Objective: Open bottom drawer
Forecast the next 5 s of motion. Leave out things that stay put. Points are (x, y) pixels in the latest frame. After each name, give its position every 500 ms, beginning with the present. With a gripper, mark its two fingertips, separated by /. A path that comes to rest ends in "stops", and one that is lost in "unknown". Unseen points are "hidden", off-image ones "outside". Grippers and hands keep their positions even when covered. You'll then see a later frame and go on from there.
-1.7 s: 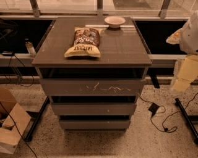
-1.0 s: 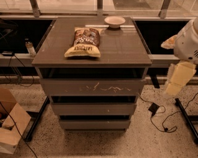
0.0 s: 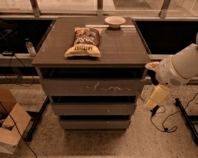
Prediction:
robot gripper: (146, 66)/(146, 108) (142, 78)/(143, 118) (139, 89)/(139, 128) (135, 101)/(135, 135) (135, 106)/(135, 138) (128, 113)/(127, 142) (123, 118)/(121, 145) (120, 123)/(117, 147) (119, 124)/(114, 147) (117, 123)/(111, 145) (116, 121)/(109, 142)

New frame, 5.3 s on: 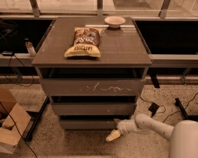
grey bottom drawer: (95, 122) (95, 122) (95, 122) (95, 123) (95, 125) (95, 128) (95, 128) (95, 127) (95, 124) stops
robot gripper: (114, 120)/(107, 140) (115, 118)/(107, 137) (115, 117)/(107, 134) (114, 119)/(107, 130) (110, 123)/(109, 127) (108, 128)/(108, 132) (106, 137)/(104, 143) (108, 135)/(105, 148) (110, 135)/(105, 149) (110, 137)/(107, 148) (112, 132)/(108, 147)

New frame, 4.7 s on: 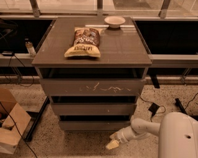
grey bottom drawer: (94, 123) (94, 123) (94, 123) (94, 123) (94, 124) (94, 125) (94, 126) (94, 128) (94, 131) (95, 131) (94, 133)
robot gripper: (110, 137)/(107, 148) (113, 129)/(108, 147) (114, 123)/(108, 142) (114, 118)/(108, 136) (114, 119)/(108, 134) (113, 121)/(108, 134) (113, 124)/(109, 133) (112, 129)/(108, 139) (116, 132)/(109, 147) (115, 132)/(109, 147) (115, 138)/(110, 148)

